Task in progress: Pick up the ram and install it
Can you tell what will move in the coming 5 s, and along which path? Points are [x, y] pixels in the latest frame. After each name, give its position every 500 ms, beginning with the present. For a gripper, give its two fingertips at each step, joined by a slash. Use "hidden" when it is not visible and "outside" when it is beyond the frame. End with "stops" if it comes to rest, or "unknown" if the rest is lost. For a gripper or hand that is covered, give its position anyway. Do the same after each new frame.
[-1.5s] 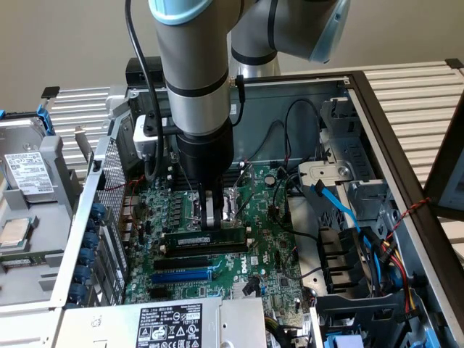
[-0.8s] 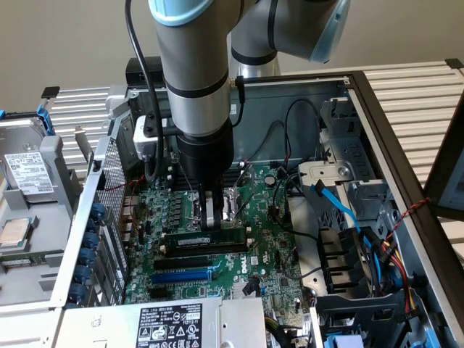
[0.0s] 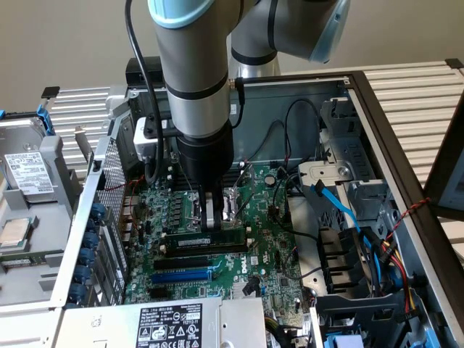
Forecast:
black robot gripper: [216, 241]/[215, 237] [216, 241]/[215, 237] [216, 241]/[215, 237] [216, 242]/[215, 236] [217, 244]/[215, 234] [217, 245]/[215, 232] [217, 245]/[215, 231] [217, 244]/[215, 230] [216, 240]/[215, 225] [216, 233]/[215, 220] [216, 233]/[215, 219]

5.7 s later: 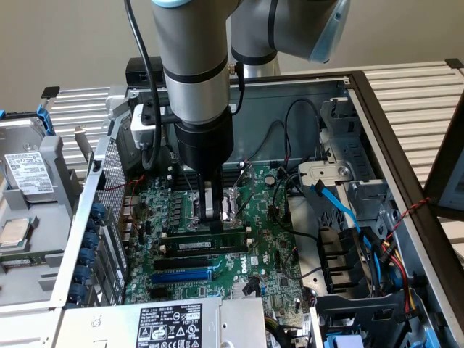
black robot gripper: [216, 233]/[215, 219] [216, 233]/[215, 219] [216, 233]/[215, 219] [215, 232]/[215, 222] [215, 232]/[215, 228] [216, 234]/[216, 230] [217, 236]/[216, 232] [218, 238]/[217, 234] stops

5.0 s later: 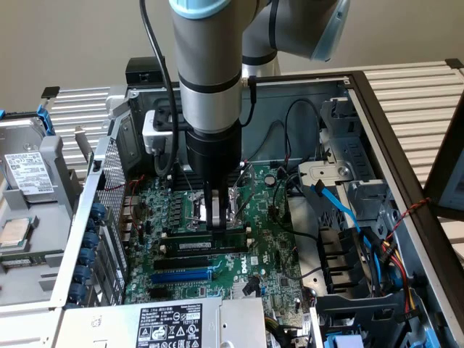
black robot gripper: [218, 239]/[218, 236] [217, 238]/[217, 234] [217, 236]/[216, 233] [210, 238]/[209, 234] [203, 239]/[202, 235] [196, 240]/[195, 237] [190, 240]/[190, 237] [192, 234]/[192, 231] [194, 228]/[194, 225] [206, 224]/[206, 221] [210, 223]/[209, 219]

